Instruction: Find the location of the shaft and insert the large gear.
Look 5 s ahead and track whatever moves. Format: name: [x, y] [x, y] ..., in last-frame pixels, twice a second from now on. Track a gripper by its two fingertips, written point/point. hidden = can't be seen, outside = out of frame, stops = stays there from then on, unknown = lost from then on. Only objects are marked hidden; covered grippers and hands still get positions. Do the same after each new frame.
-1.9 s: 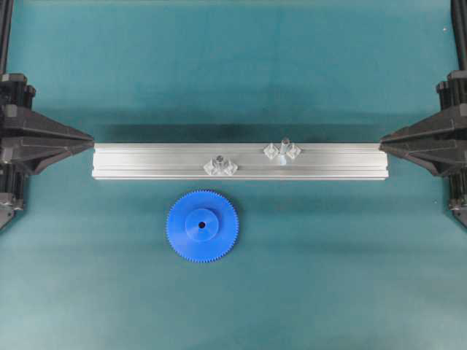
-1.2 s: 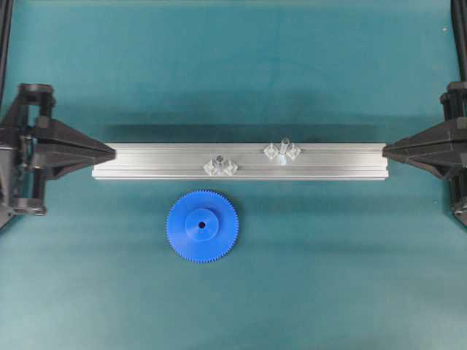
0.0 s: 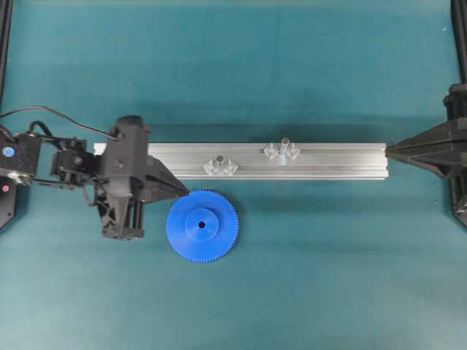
left gripper: [189, 190]/[188, 195] [199, 205]/[198, 209] [203, 212]/[201, 221] [205, 211]/[201, 233] [205, 209]/[200, 237] [206, 208]/[199, 241] stops

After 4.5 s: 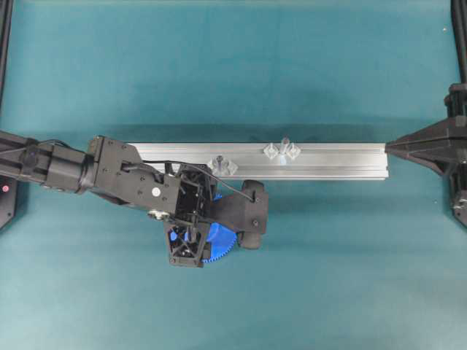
large blue gear: [202, 226] [202, 226] [202, 226] [205, 225] [211, 224] [224, 211] [241, 188] [259, 170] [277, 156] [284, 148] [287, 143]
left gripper: [206, 208]/[200, 243] [205, 209]/[200, 242] [205, 210]/[200, 241] [208, 210]/[202, 240] [214, 209]/[209, 239] [227, 195]/[222, 226] [243, 173]/[239, 204] [260, 154]/[257, 186] [277, 140]/[276, 172] [284, 132]/[284, 164] [286, 127]/[287, 159]

